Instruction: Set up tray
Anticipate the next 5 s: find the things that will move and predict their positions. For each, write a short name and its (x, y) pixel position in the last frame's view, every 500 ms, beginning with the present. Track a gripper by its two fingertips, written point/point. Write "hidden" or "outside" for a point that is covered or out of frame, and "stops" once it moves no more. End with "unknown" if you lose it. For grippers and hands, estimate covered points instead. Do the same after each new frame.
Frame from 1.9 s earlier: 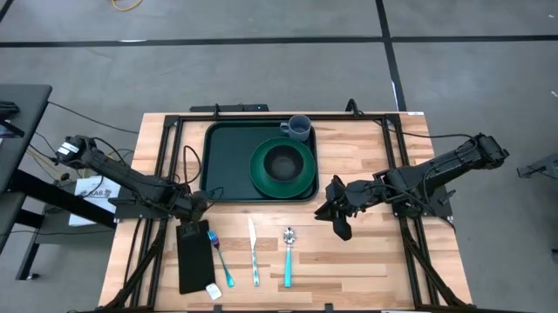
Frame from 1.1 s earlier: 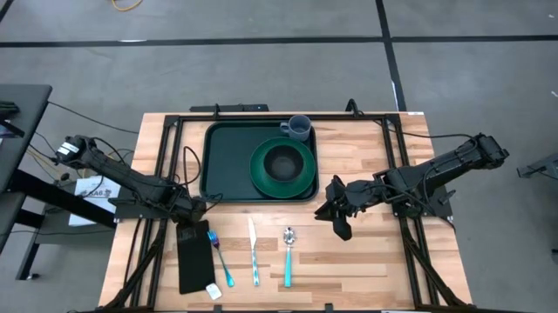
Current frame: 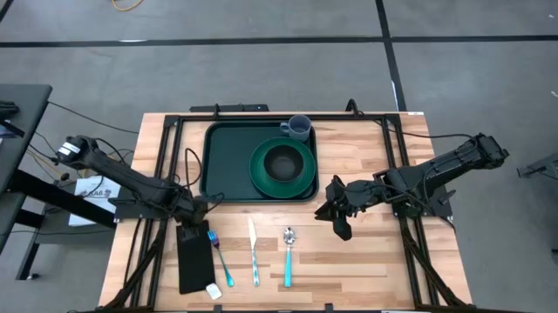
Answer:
black folded napkin: (195, 256) (195, 256) (195, 255) (195, 251) (195, 245) (197, 230) (201, 206) (206, 190) (215, 175) (220, 170) (223, 167)
robot's left gripper: (195, 223)/(196, 230) (195, 223)/(196, 230) (195, 224)/(196, 230) (195, 229)/(195, 229) (193, 221)/(193, 221) (198, 206)/(198, 206) (200, 182)/(200, 182) (203, 170)/(203, 170) (217, 154)/(217, 154) (227, 146)/(227, 146) (228, 141)/(228, 143)
robot's right gripper: (315, 218)/(315, 215) (315, 218)/(315, 214) (315, 218)/(315, 214) (315, 218)/(315, 214) (315, 216)/(315, 212) (313, 212)/(314, 208) (309, 199)/(310, 196) (304, 186)/(304, 183) stops

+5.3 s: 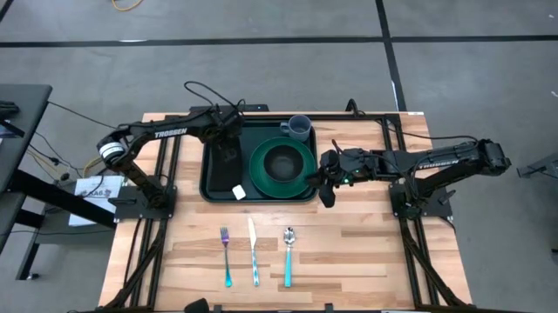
iridescent fork: (226, 256) (226, 256) (226, 256) (226, 256) (226, 256) (226, 256) (226, 256) (225, 256) (225, 256) (220, 251) (215, 228)
robot's left gripper: (227, 140)/(228, 141) (225, 136)/(228, 143) (225, 149)/(229, 155) (223, 185)/(228, 189) (221, 210)/(228, 214) (220, 244)/(227, 245) (222, 253)/(230, 253) (223, 256)/(230, 256) (223, 256)/(227, 256) (223, 255)/(223, 255) (218, 233)/(219, 233)
robot's right gripper: (303, 182)/(304, 179) (303, 181)/(304, 178) (305, 185)/(306, 182) (316, 202)/(316, 199) (323, 219)/(323, 215) stops

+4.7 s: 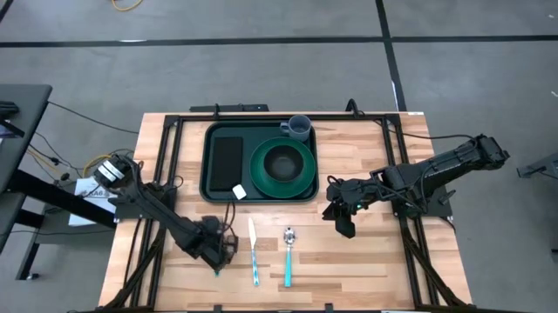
iridescent fork: (218, 248) (214, 215) (212, 174) (216, 159) stops
robot's left gripper: (220, 246)/(220, 246) (212, 212)/(212, 212) (205, 169)/(205, 169) (216, 161)/(216, 161) (219, 160)/(219, 160) (217, 159)/(218, 159) (223, 154)/(225, 154) (236, 170)/(238, 171) (233, 203)/(235, 204) (225, 213)/(226, 215) (224, 212)/(226, 214)
robot's right gripper: (323, 219)/(323, 216) (322, 216)/(322, 212) (320, 211)/(321, 208) (320, 211)/(321, 208) (320, 210)/(321, 207) (320, 210)/(321, 207) (320, 210)/(321, 207) (324, 213)/(326, 211) (315, 243)/(317, 242) (293, 258)/(294, 257) (284, 257)/(292, 255)

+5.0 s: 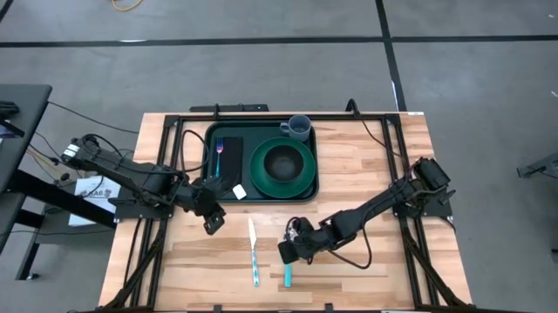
robot's right gripper: (284, 257)/(292, 255) (286, 261)/(294, 259) (286, 253)/(293, 252) (279, 255)/(286, 253) (267, 251)/(272, 245) (257, 255)/(262, 248) (259, 256)/(266, 250) (281, 254)/(289, 249) (282, 259)/(290, 256) (283, 259)/(291, 256) (285, 255)/(293, 253)

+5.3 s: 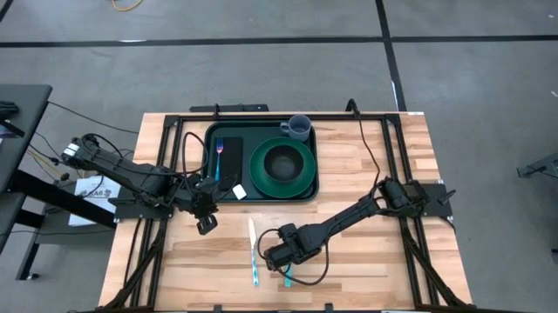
spoon with teal handle: (289, 256) (289, 256) (288, 253) (262, 234) (233, 188) (223, 181) (221, 182) (223, 169) (220, 165) stops
robot's left gripper: (217, 208)/(218, 211) (217, 208)/(218, 211) (217, 207)/(218, 210) (205, 192)/(206, 194) (193, 179)/(194, 181) (198, 164)/(200, 166) (214, 163)/(216, 164) (211, 157)/(213, 159) (213, 150)/(218, 153) (219, 151)/(224, 154) (219, 147)/(220, 148)
robot's right gripper: (284, 258)/(292, 255) (288, 257)/(292, 256) (288, 256)/(290, 255) (266, 244)/(268, 244) (227, 187)/(228, 187) (221, 178)/(222, 178) (220, 182)/(221, 181) (222, 167)/(223, 167) stops

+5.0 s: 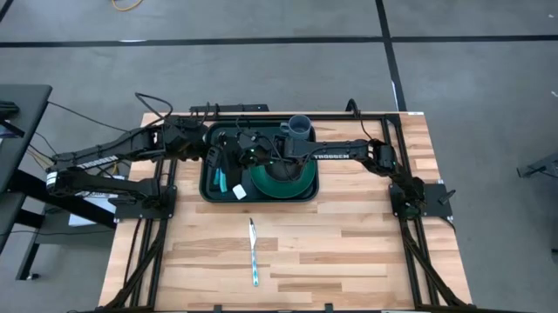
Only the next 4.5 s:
robot's left gripper: (219, 147)/(220, 148) (217, 144)/(222, 146) (217, 143)/(223, 146) (219, 145)/(225, 148) (222, 147)/(222, 147) (221, 149)/(221, 149) (219, 148)/(219, 148) (217, 145)/(217, 145) (219, 146)/(219, 146) (230, 149)/(230, 149)
robot's right gripper: (219, 165)/(220, 164) (219, 165)/(221, 164) (217, 164)/(218, 164) (217, 167)/(218, 166) (217, 168)/(218, 167) (217, 168)/(218, 168) (217, 167)/(219, 166) (223, 172)/(229, 170) (254, 174)/(260, 169) (303, 175)/(307, 168)

